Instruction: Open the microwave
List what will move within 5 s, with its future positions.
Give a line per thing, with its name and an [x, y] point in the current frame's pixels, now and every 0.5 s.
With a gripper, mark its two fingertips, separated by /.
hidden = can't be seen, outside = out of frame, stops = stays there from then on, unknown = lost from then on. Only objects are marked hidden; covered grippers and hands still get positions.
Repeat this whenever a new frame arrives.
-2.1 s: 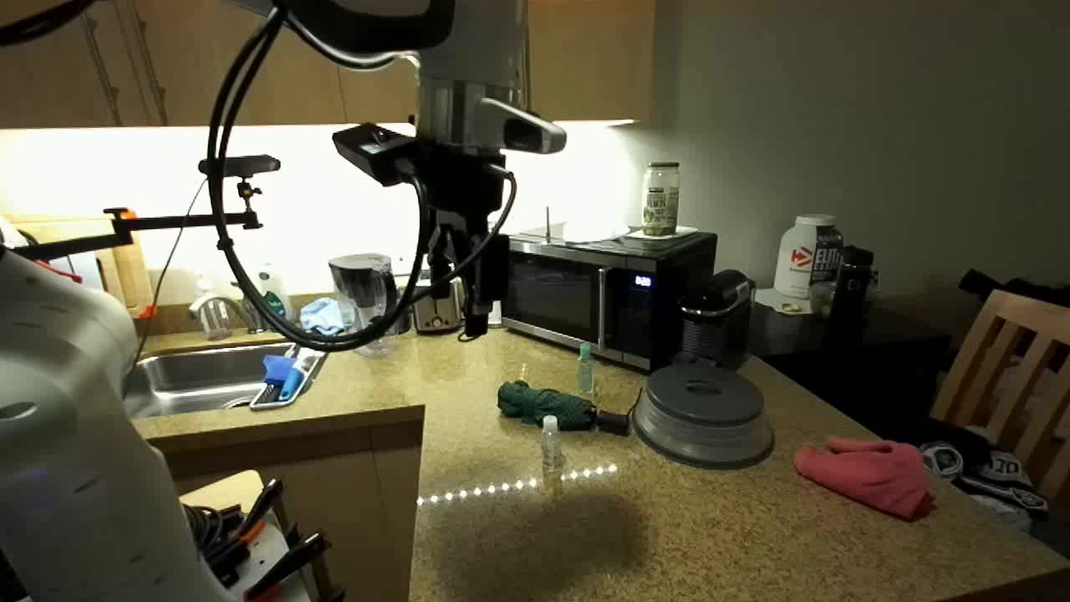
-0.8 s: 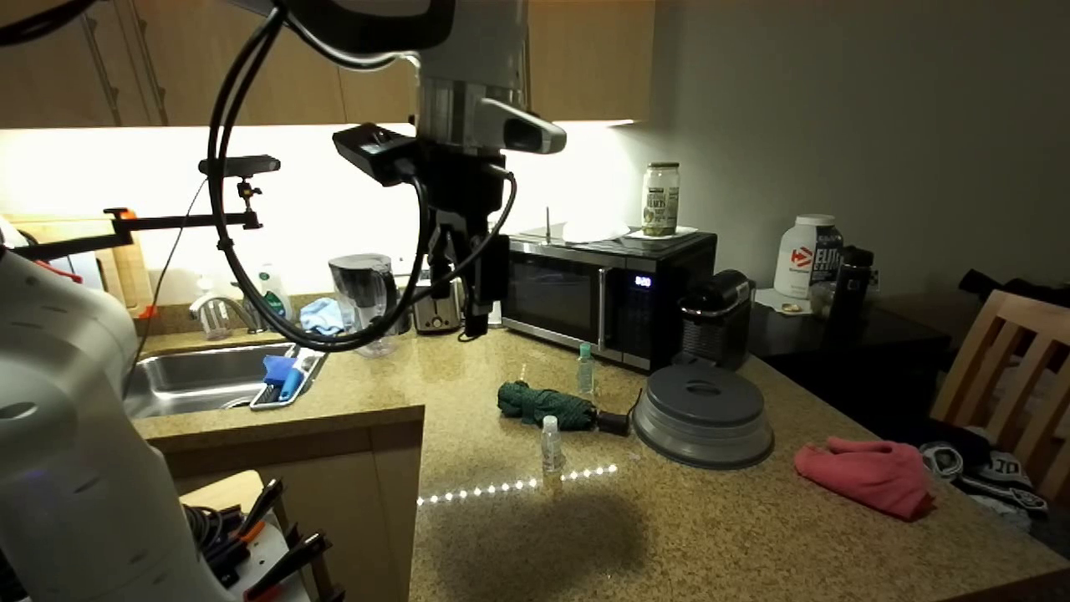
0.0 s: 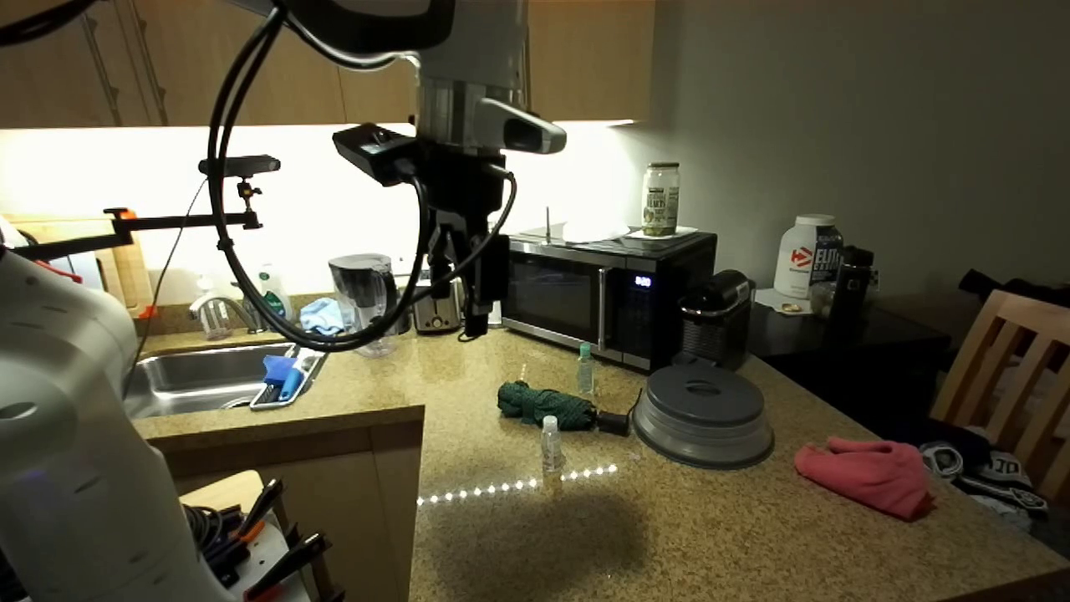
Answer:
gripper: [474, 334]/[442, 301] [478, 328]/[445, 297] [542, 302]/[501, 281] [602, 296]/[557, 281] [650, 307]/[599, 294] [669, 311]/[617, 301] [669, 297]/[618, 291] [671, 296]/[619, 291] [671, 295]/[618, 290] [676, 292]/[625, 289] [672, 291]/[627, 289]

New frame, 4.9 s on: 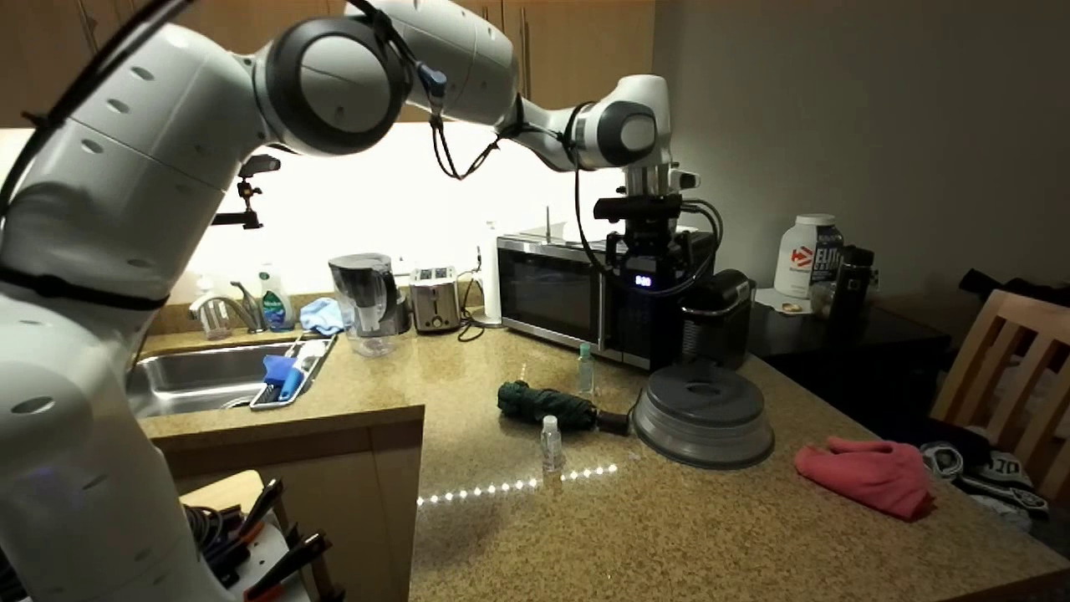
gripper: [673, 290]/[627, 288] [672, 294]/[629, 292] [665, 293]/[623, 291] [665, 294]/[623, 293] [655, 297]/[613, 298] [639, 300]/[597, 299] [629, 296]/[587, 295] [635, 282]/[594, 284] [630, 282]/[591, 286] [632, 282]/[593, 286] [643, 278]/[604, 284]

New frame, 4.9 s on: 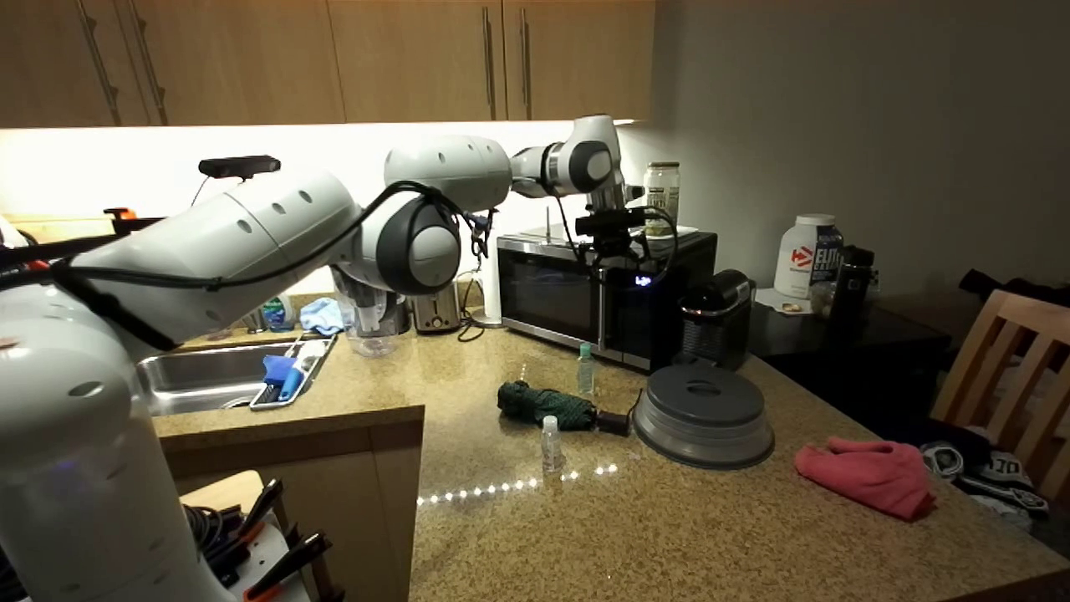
gripper: [639, 279]/[600, 285] [647, 278]/[608, 285] [646, 278]/[608, 285] [632, 281]/[595, 287] [608, 285]/[572, 289] [608, 284]/[572, 289] [607, 286]/[576, 290] [605, 290]/[591, 292] [600, 292]/[598, 293] [601, 292]/[597, 293] [603, 294]/[588, 297]

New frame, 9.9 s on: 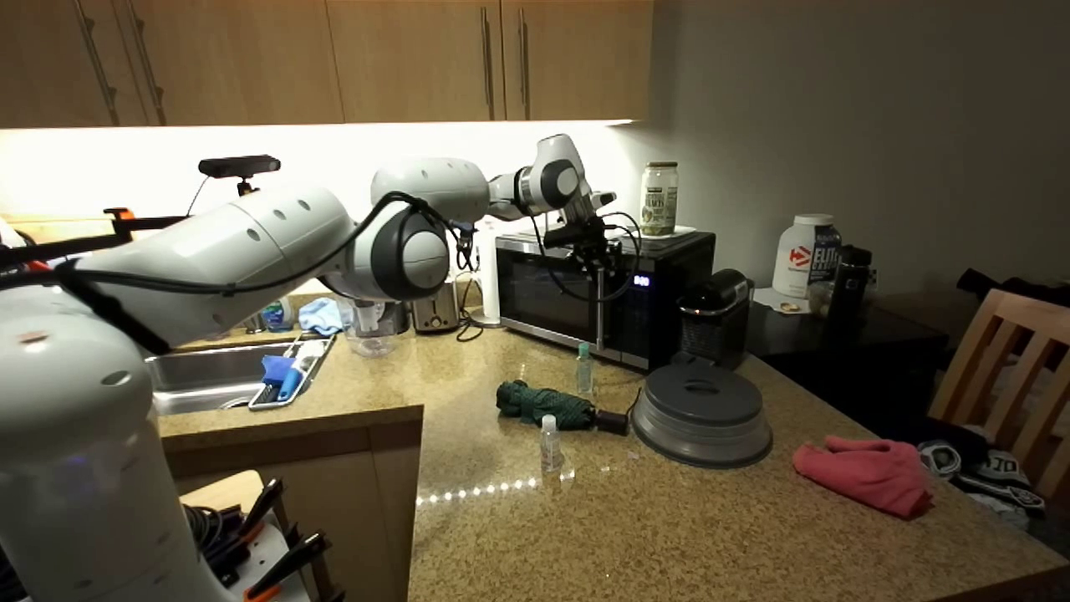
gripper: [611, 285]/[599, 287] [611, 285]/[599, 287] [611, 285]/[599, 287] [611, 285]/[599, 287] [612, 287]/[589, 295] [613, 288]/[591, 296] [612, 290]/[600, 294] [610, 292]/[599, 295] [570, 312]/[559, 314] [538, 317]/[519, 318] [540, 315]/[518, 317]

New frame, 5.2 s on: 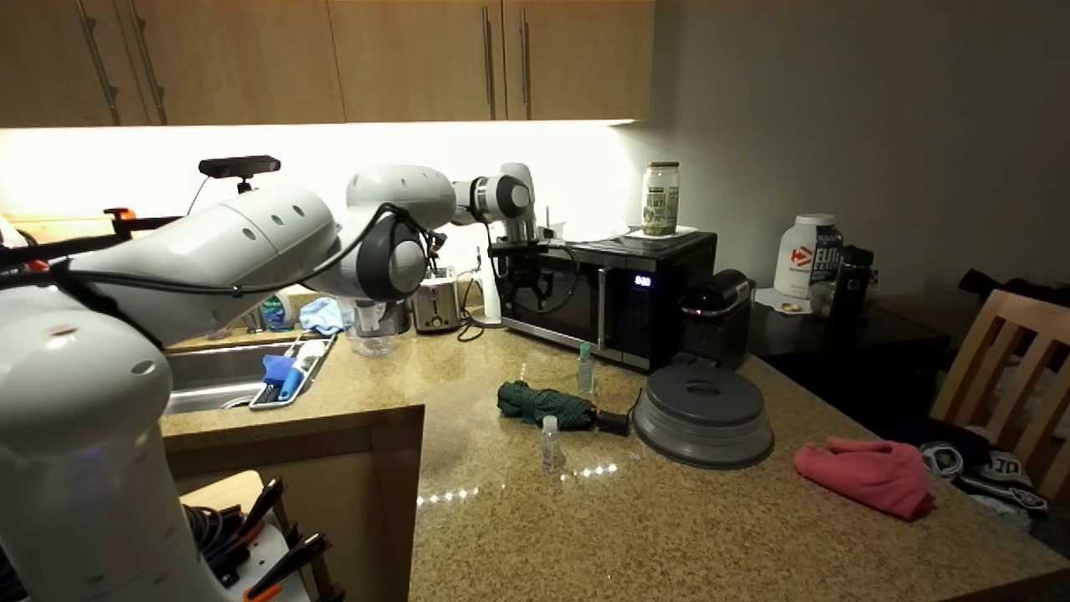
gripper: [541, 315]/[517, 317] [544, 321]/[510, 321] [545, 320]/[513, 320] [555, 306]/[521, 305] [555, 295]/[519, 295] [577, 295]/[540, 298] [606, 289]/[569, 294] stops

